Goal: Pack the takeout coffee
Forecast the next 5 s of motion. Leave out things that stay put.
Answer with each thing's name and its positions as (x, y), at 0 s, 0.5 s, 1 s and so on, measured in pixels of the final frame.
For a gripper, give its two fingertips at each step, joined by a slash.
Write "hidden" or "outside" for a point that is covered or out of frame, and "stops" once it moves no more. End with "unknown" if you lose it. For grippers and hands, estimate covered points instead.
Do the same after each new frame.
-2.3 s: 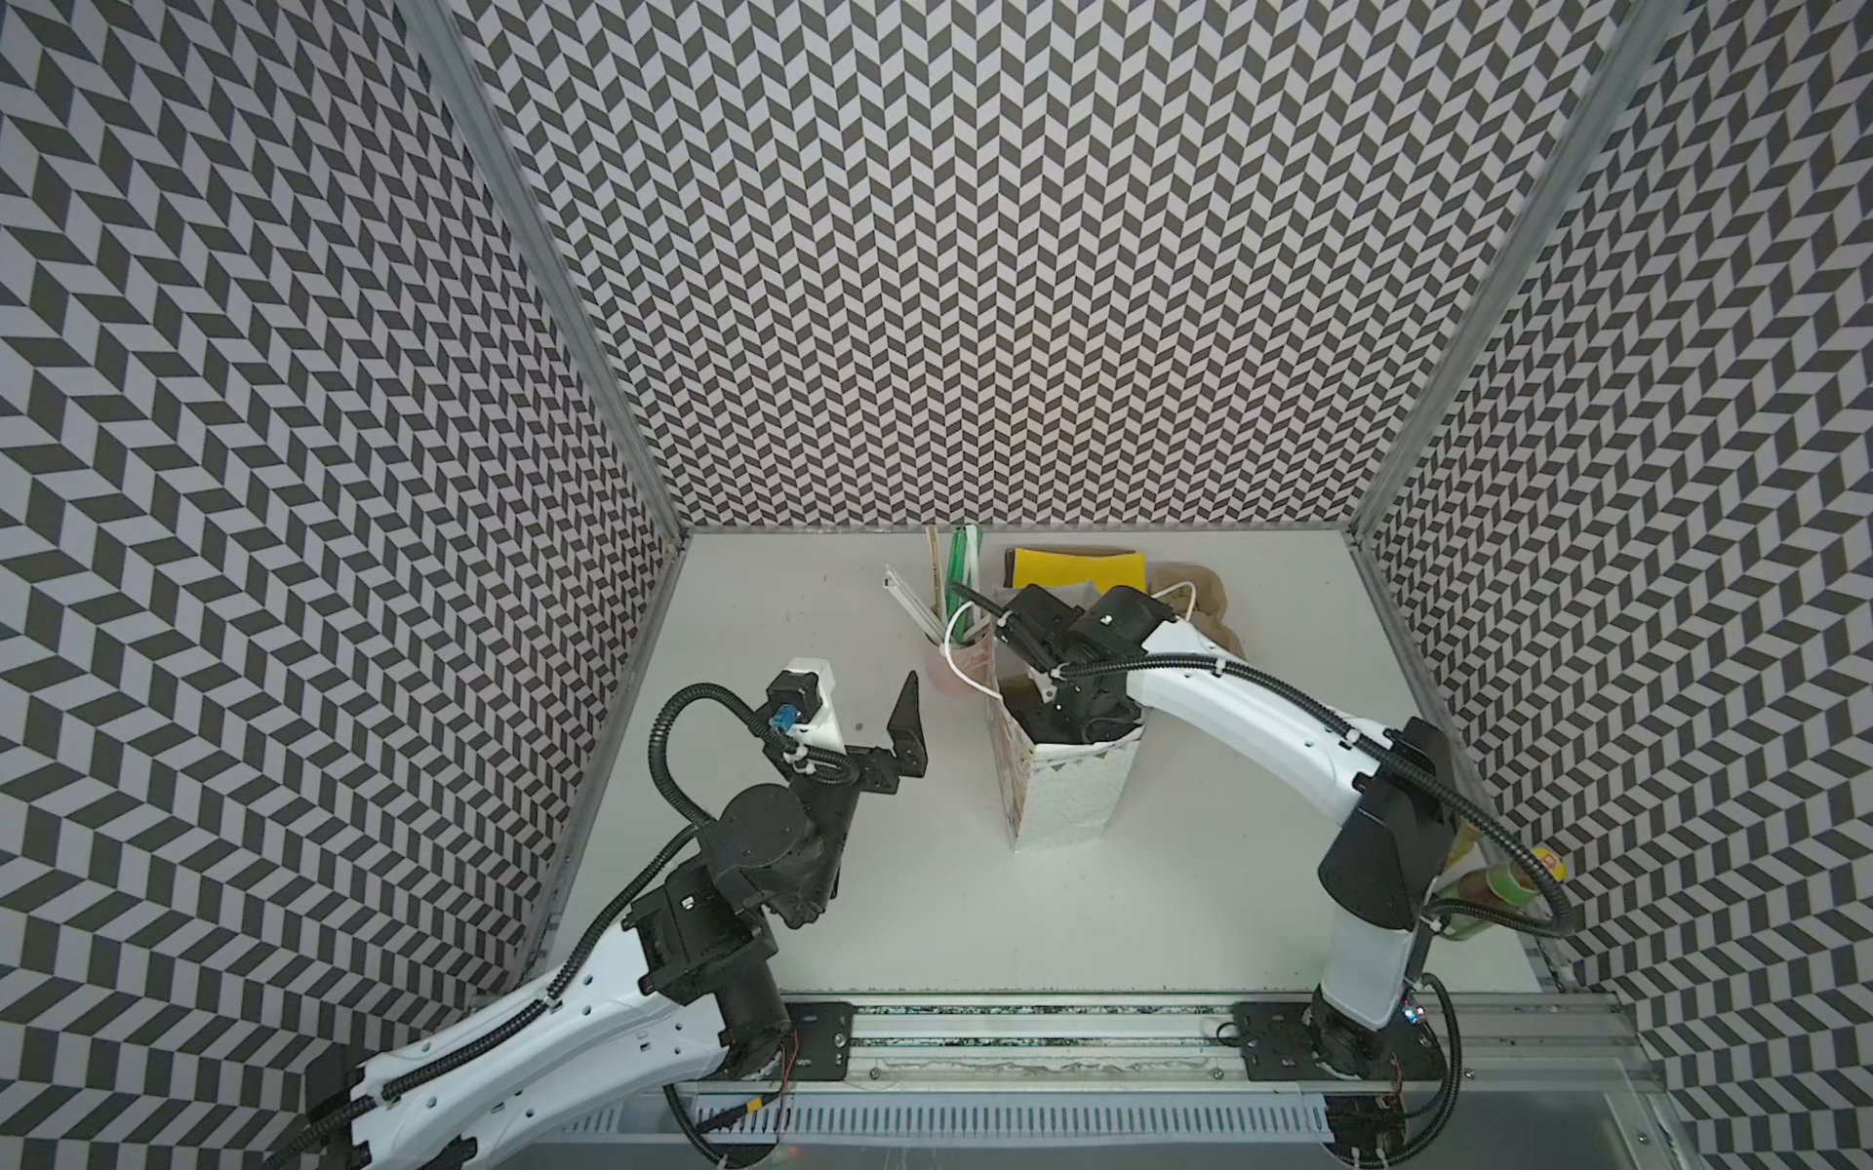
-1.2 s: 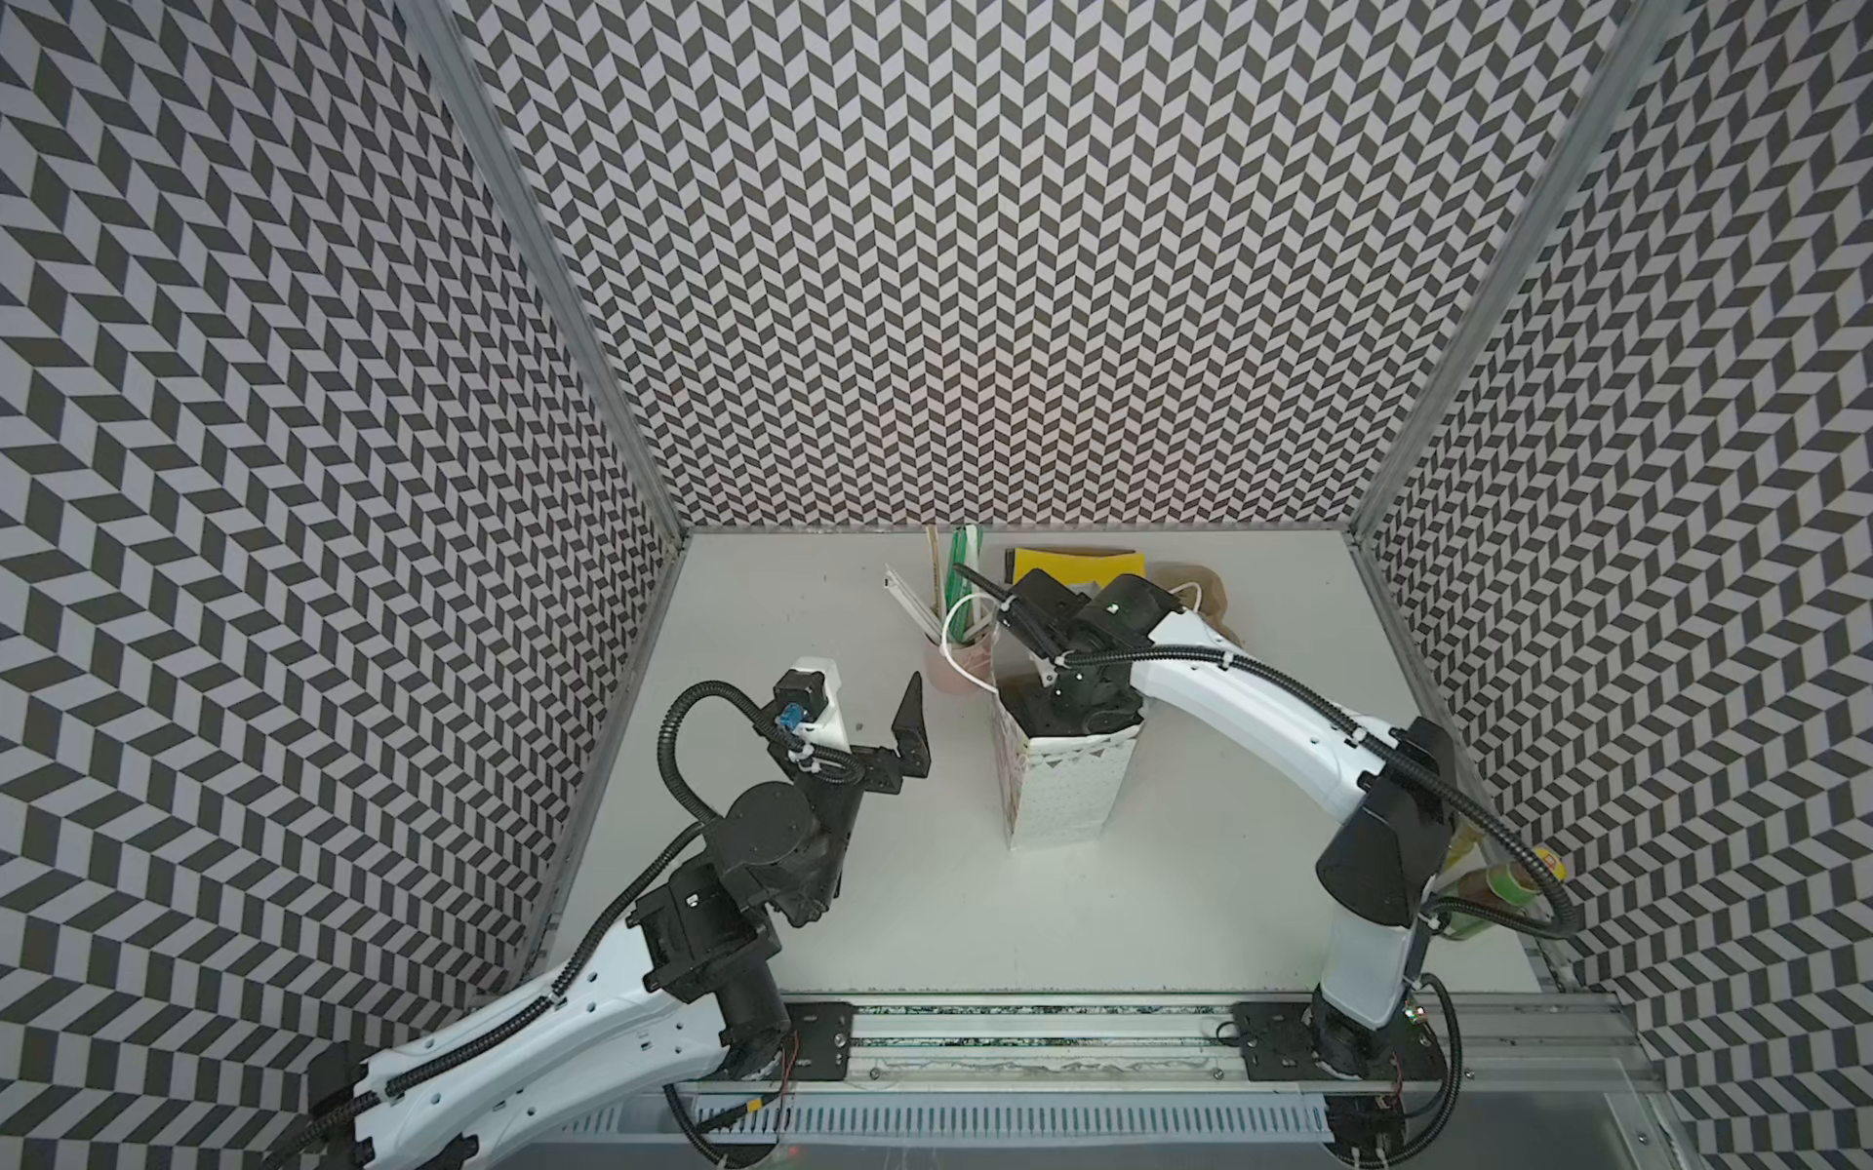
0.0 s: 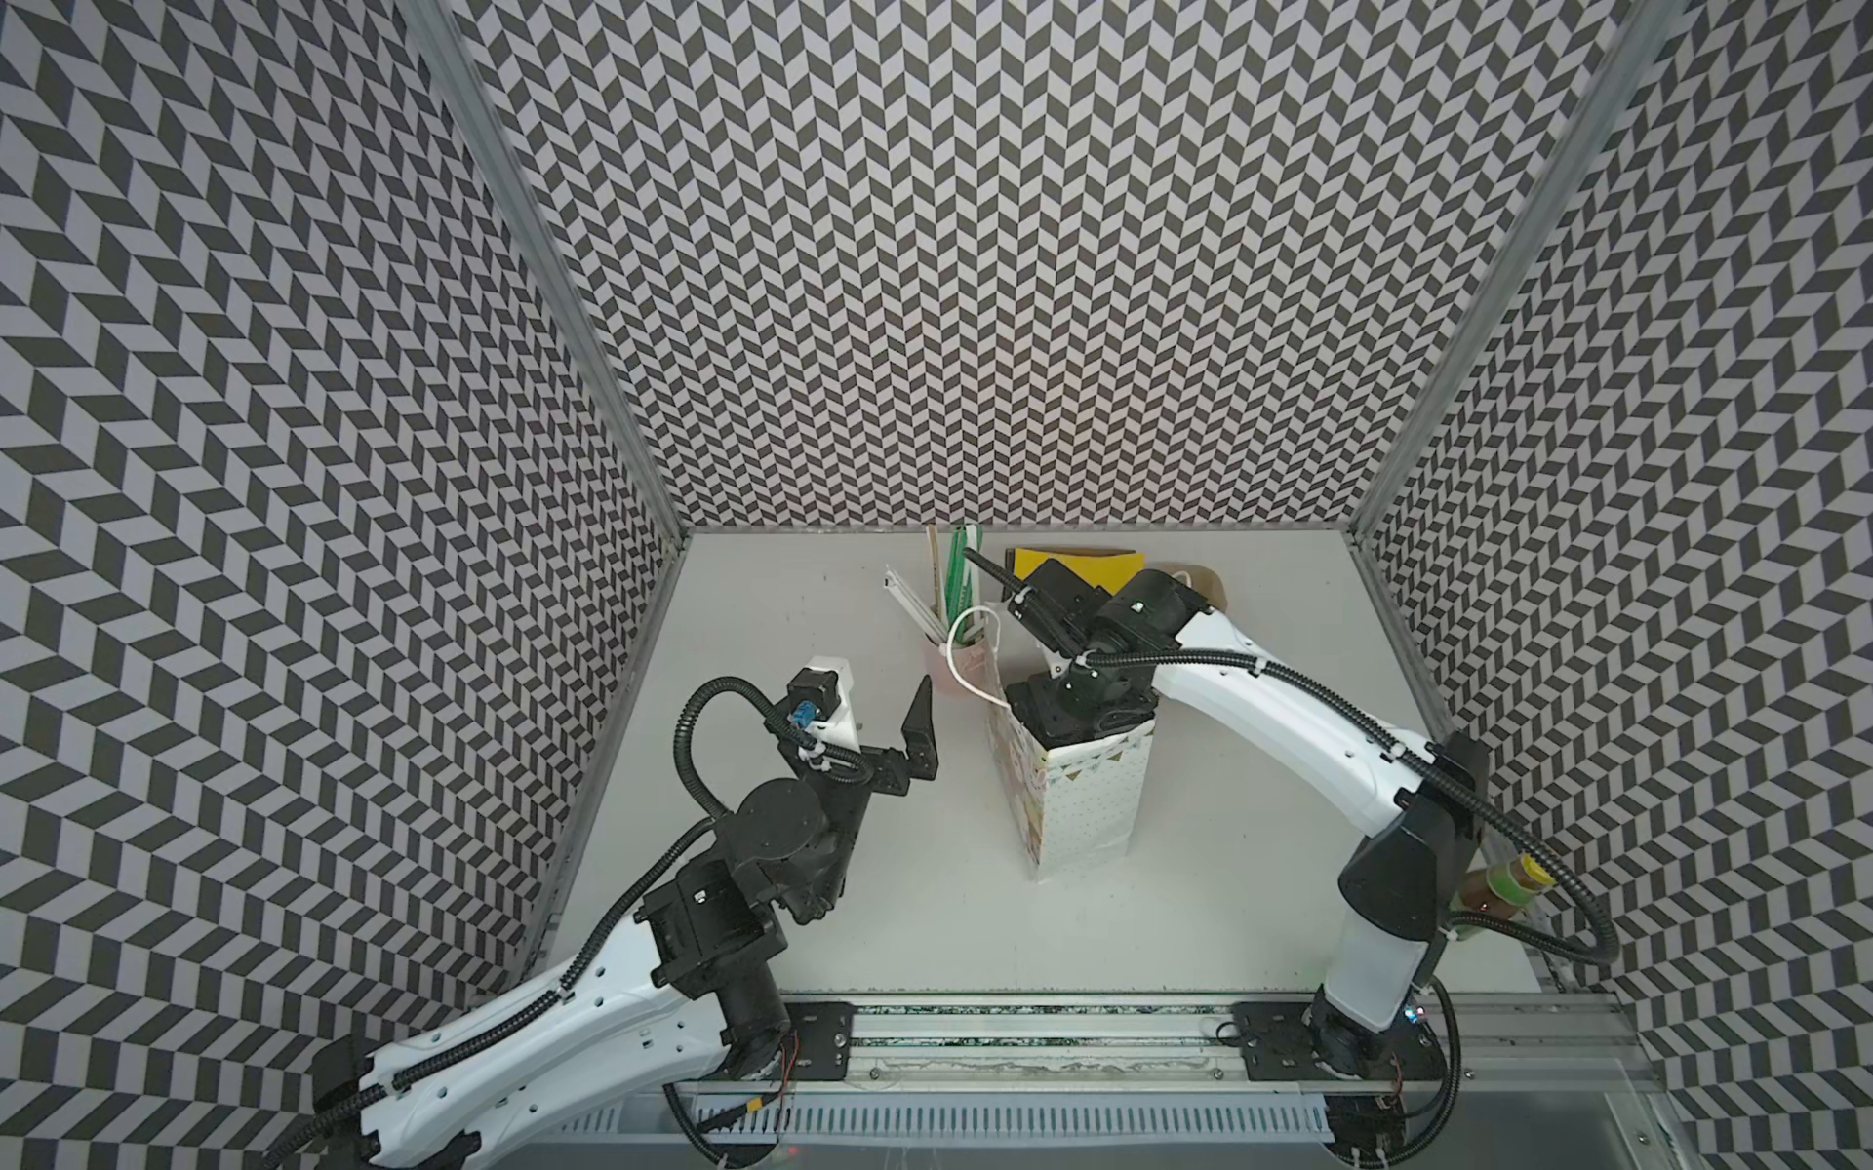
white wrapped straw: (922, 611) (922, 611) (922, 611) (922, 611) (922, 611) (922, 611) (925, 613) (928, 614) (956, 626) (951, 601) (914, 566)
left gripper: (843, 673)/(928, 676) (849, 673)/(937, 679) (852, 673)/(939, 682) (851, 670)/(939, 679) (840, 632)/(928, 635) (922, 623)/(975, 641) (934, 631)/(970, 646) (945, 641)/(966, 652) (946, 637)/(958, 641) (929, 614)/(937, 618) (884, 580)/(890, 586)
right gripper: (1027, 734)/(1121, 725) (1020, 730)/(1112, 716) (1007, 706)/(1070, 665) (1020, 642)/(1048, 599) (1089, 614)/(1057, 553) (1147, 658)/(1118, 582) (1153, 675)/(1124, 600) (1156, 690)/(1127, 617) (1159, 701)/(1127, 628) stops

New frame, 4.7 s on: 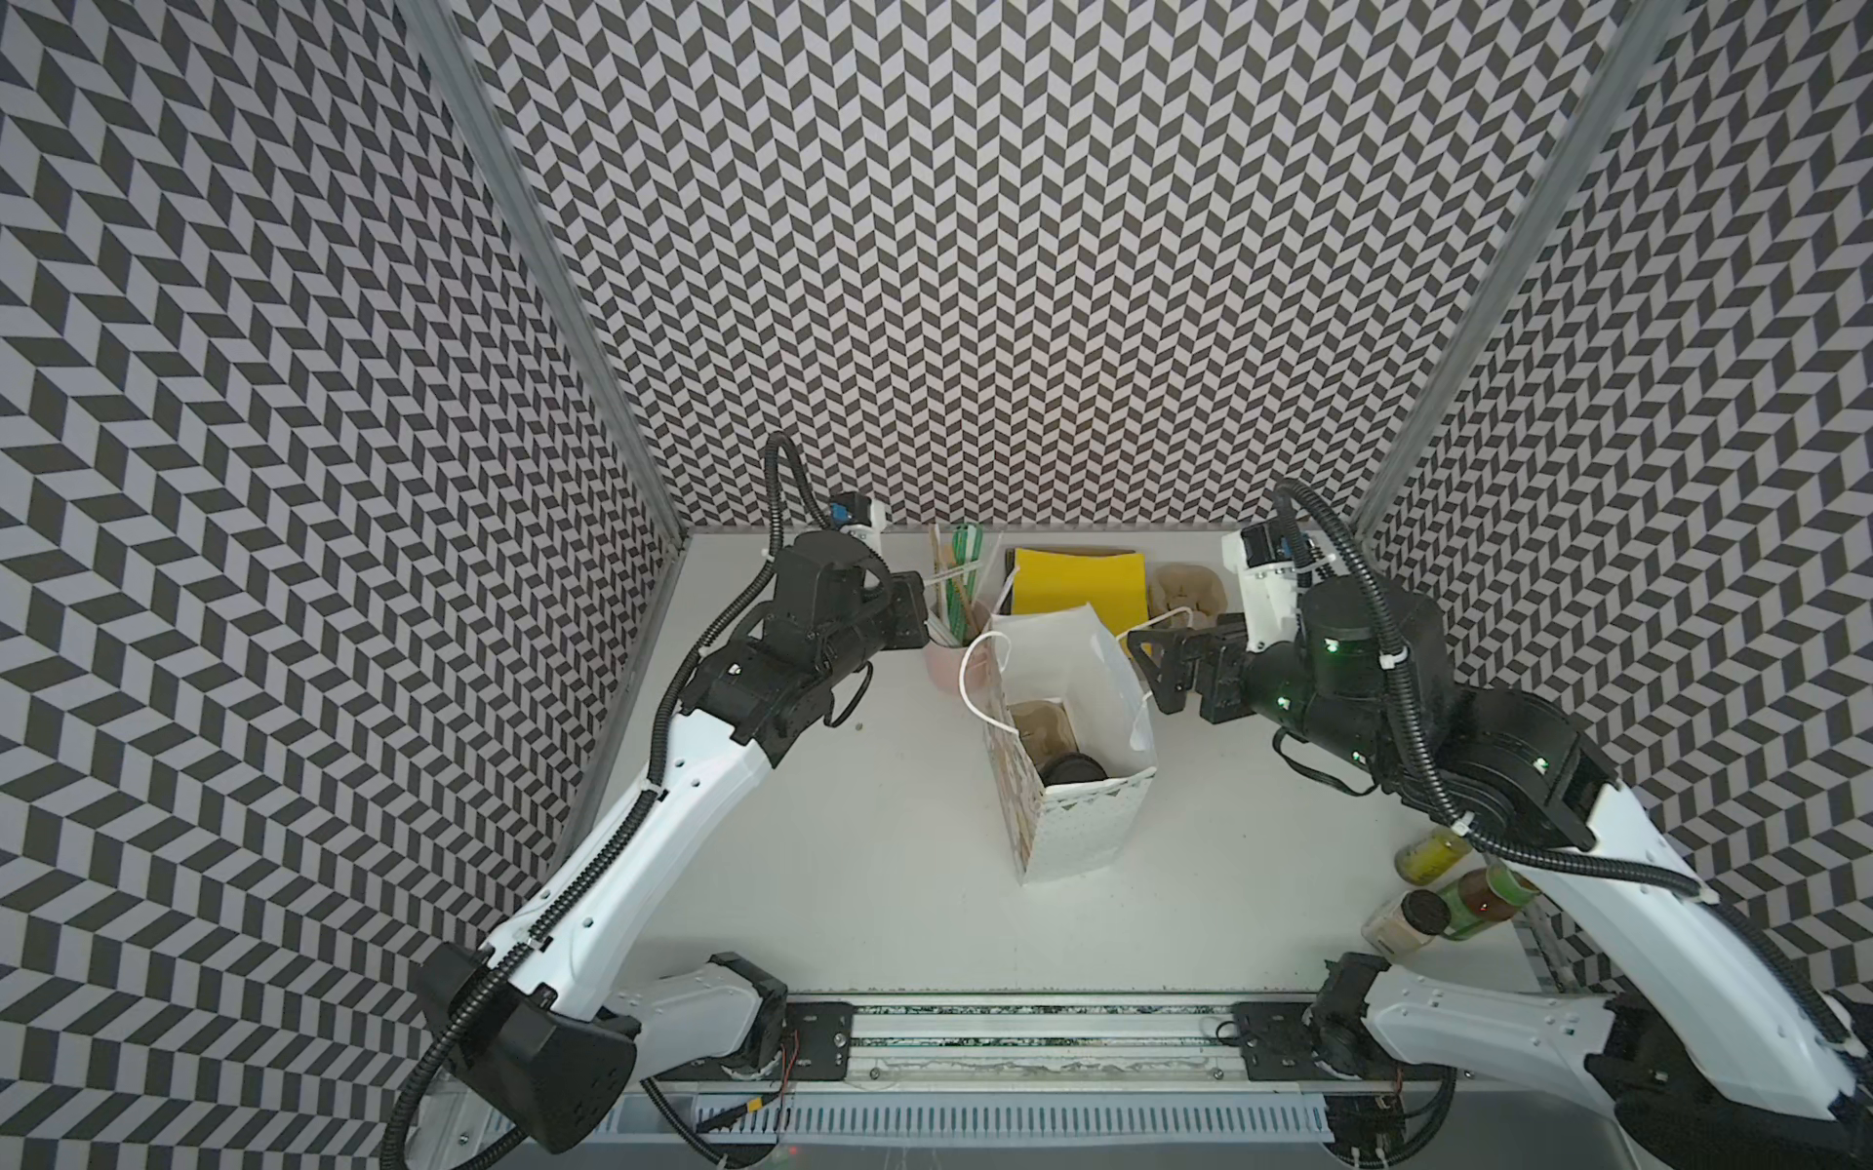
white wrapped straw: (945, 585) (893, 553) (975, 570) hidden hidden hidden hidden hidden hidden hidden hidden
left gripper: (919, 600)/(925, 605) (860, 567)/(866, 573) (910, 585)/(913, 594) (1007, 669)/(1014, 678) (1065, 699)/(1086, 722) (983, 626)/(1045, 641) (901, 653)/(979, 664) (849, 679)/(936, 687) (847, 685)/(934, 694) stops
right gripper: (1162, 708)/(1133, 638) (1159, 699)/(1130, 632) (1182, 620)/(1165, 562) (1190, 602)/(1165, 554) (1174, 594)/(1147, 559) (1127, 600)/(1100, 567) (1103, 614)/(1078, 584) (1089, 623)/(1071, 594) (1089, 615)/(1075, 596) (1089, 608)/(1080, 597) (1096, 601)/(1089, 591)

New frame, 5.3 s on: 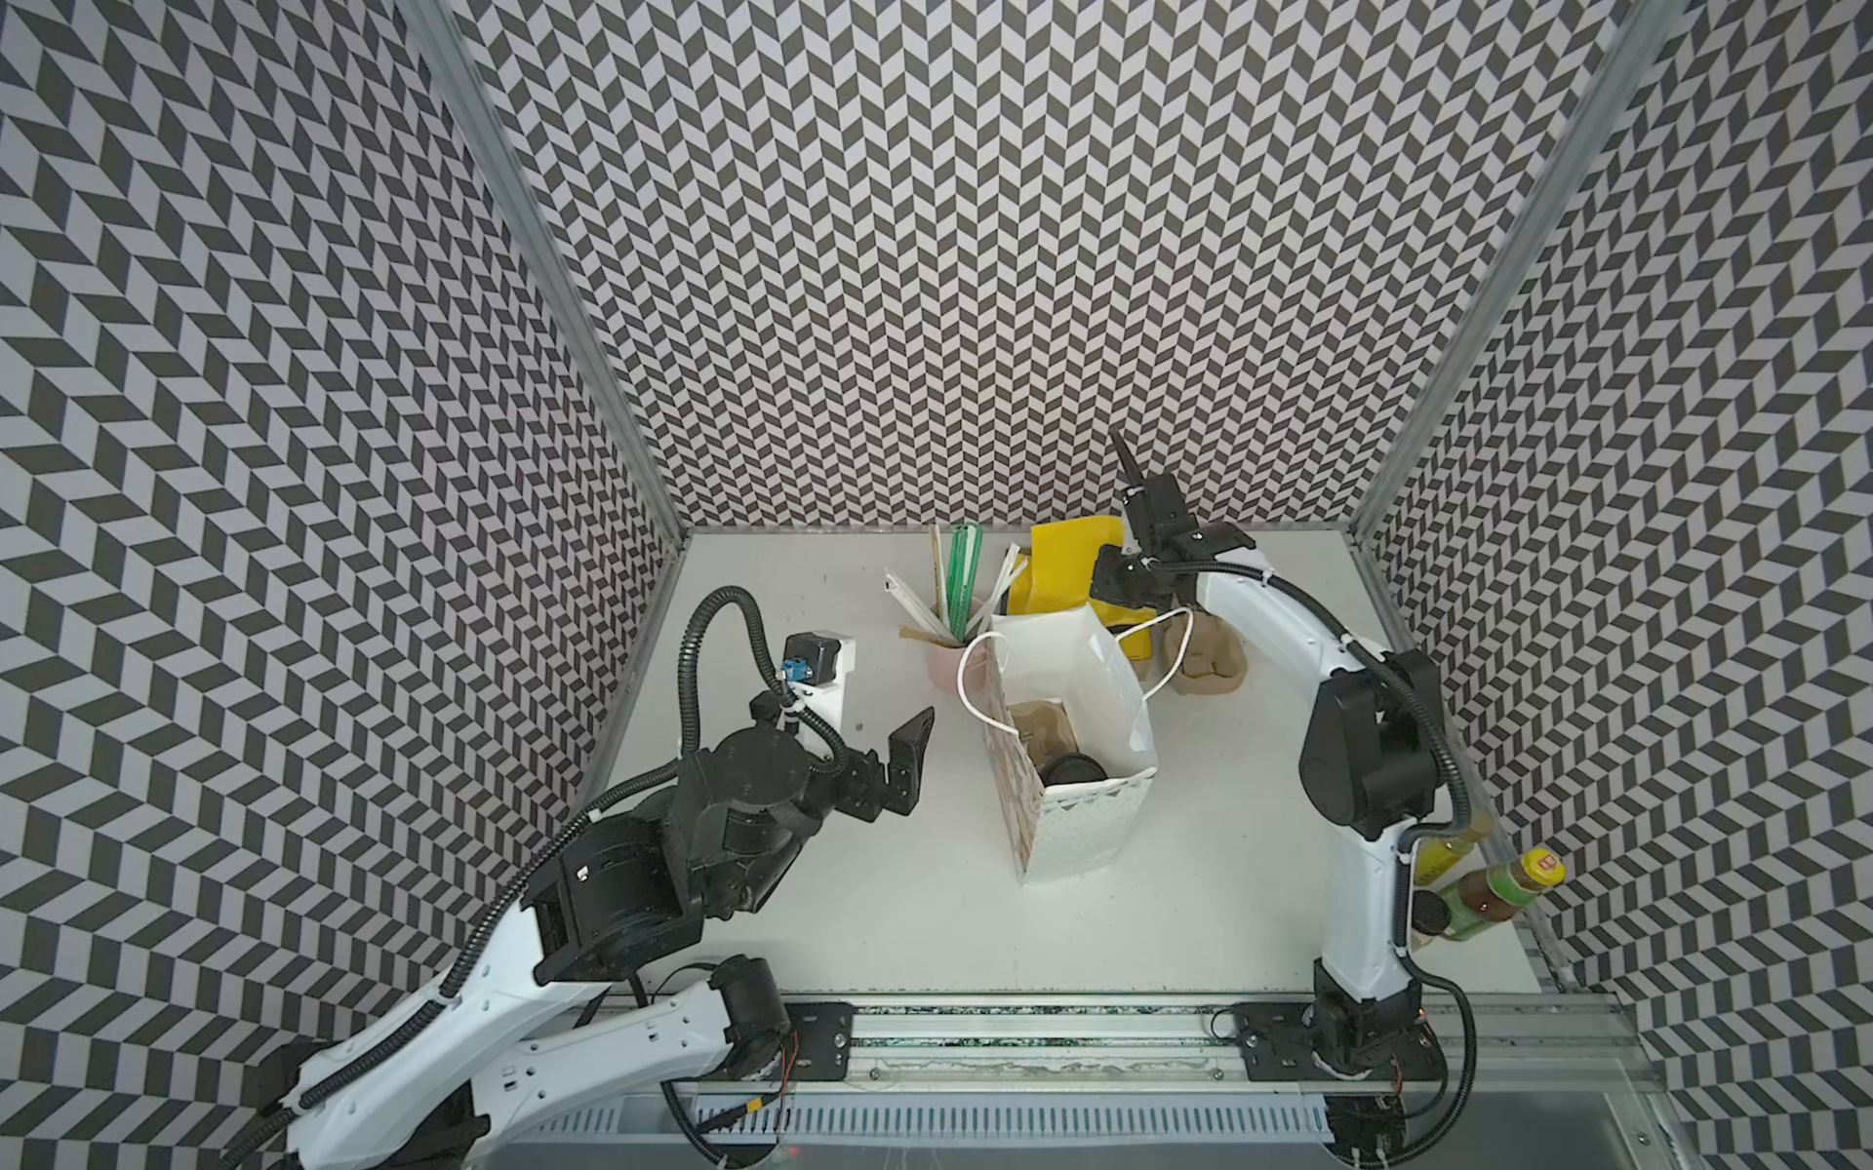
yellow napkin: (1089, 579) (1091, 594) (1100, 603) (1106, 603) (1106, 603) (1106, 603) (1106, 603) (1106, 603) (1106, 600) (1111, 590) (1142, 558)
right gripper: (1100, 597)/(1095, 588) (1103, 611)/(1096, 599) (1118, 630)/(1110, 605) (1143, 651)/(1133, 618) (1140, 670)/(1128, 639) (1138, 675)/(1127, 643) (1138, 672)/(1128, 643) (1139, 667)/(1131, 644) (1152, 646)/(1146, 634) (1177, 595)/(1171, 583) (1193, 522)/(1187, 511)

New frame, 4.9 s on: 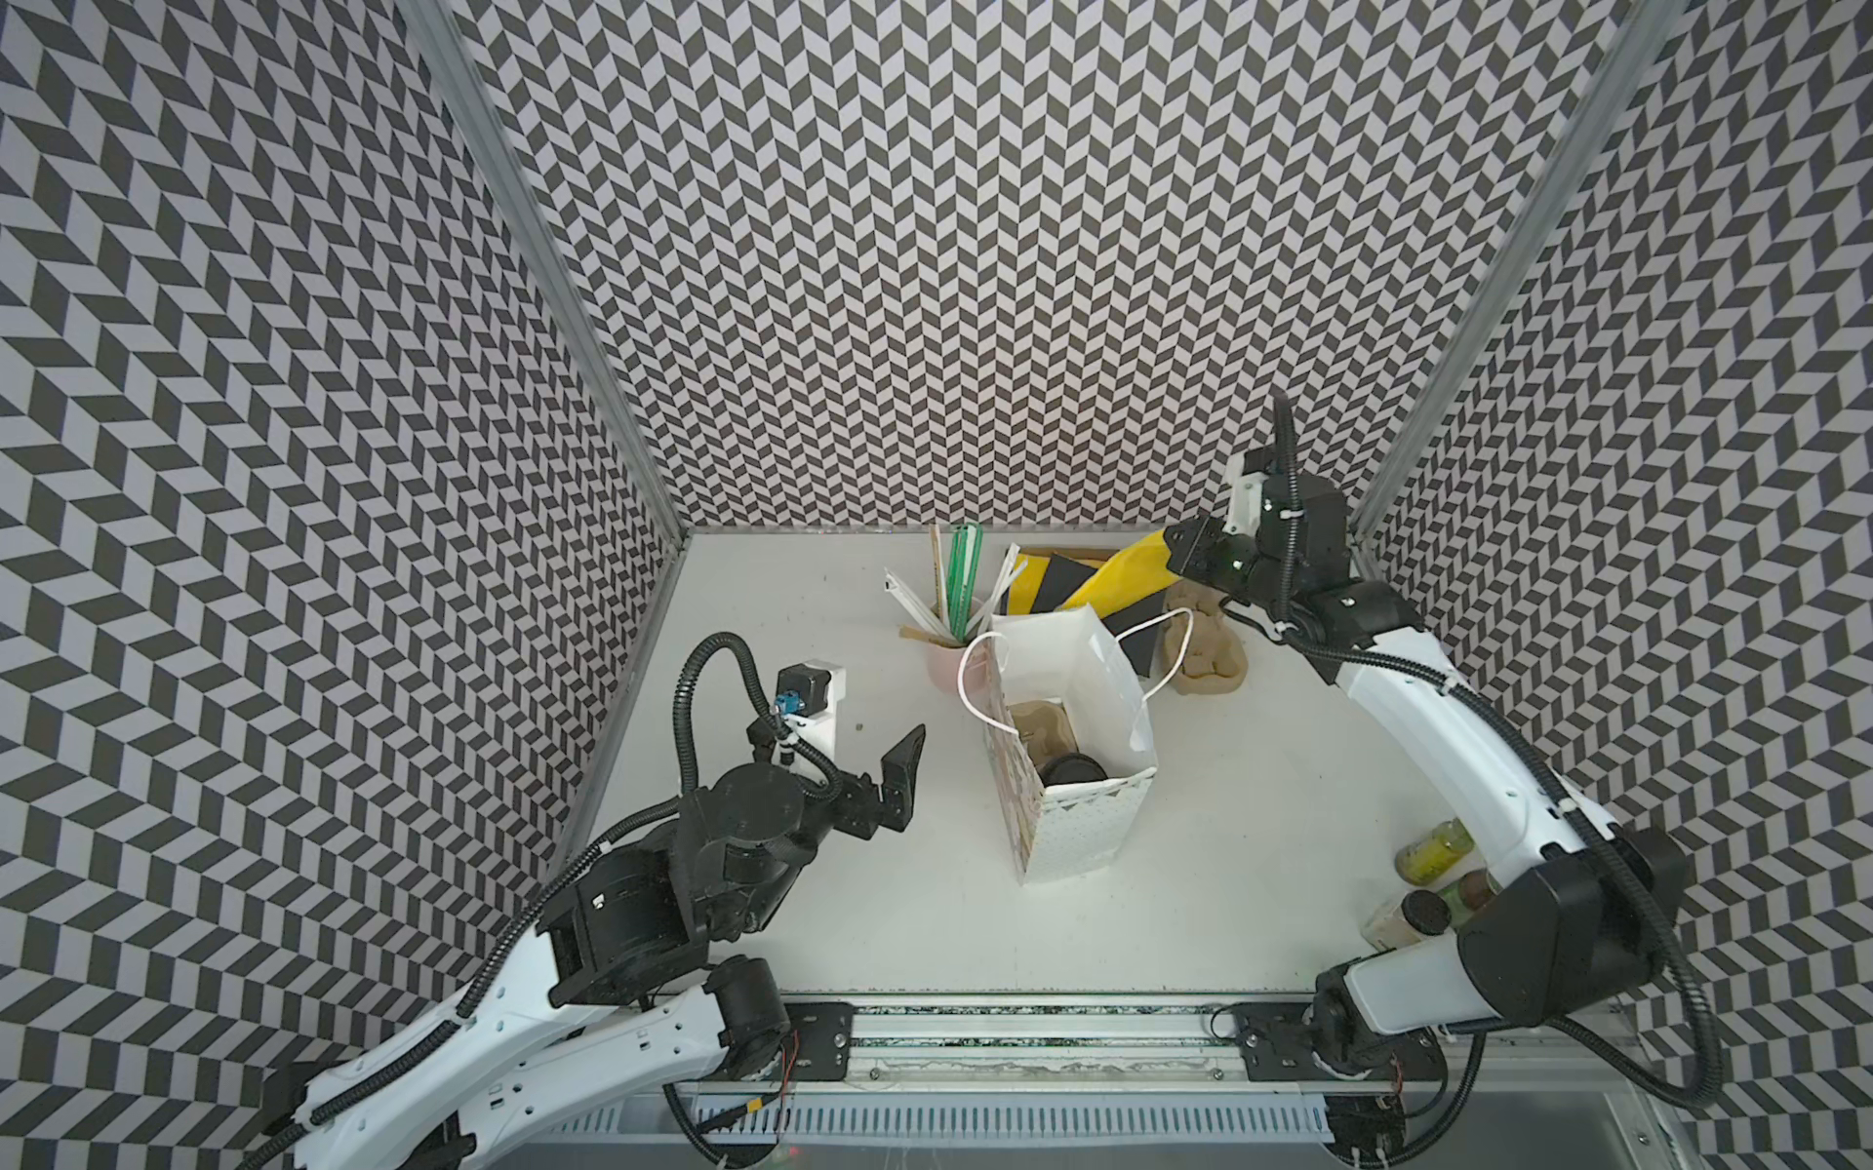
yellow napkin: (1124, 579) (1191, 500) (1177, 561) (1092, 679) (1078, 706) (1057, 725) (1059, 736) stops
left gripper: (837, 714)/(925, 725) (818, 714)/(908, 723) (795, 714)/(887, 719) (782, 714)/(876, 714) (785, 714)/(879, 717) (786, 713)/(879, 716) (778, 711)/(871, 711) (771, 708)/(862, 706) (750, 698)/(832, 699) (725, 687)/(797, 692) (726, 677)/(795, 681)
right gripper: (1171, 550)/(1165, 538) (1254, 445)/(1248, 436) (1217, 479)/(1217, 470) (1111, 600)/(1117, 589) (1086, 652)/(1092, 642) (1065, 705)/(1075, 691) (1119, 676)/(1166, 663) (1174, 646)/(1258, 634) (1222, 646)/(1304, 639) (1267, 654)/(1339, 653) (1268, 657)/(1339, 656)

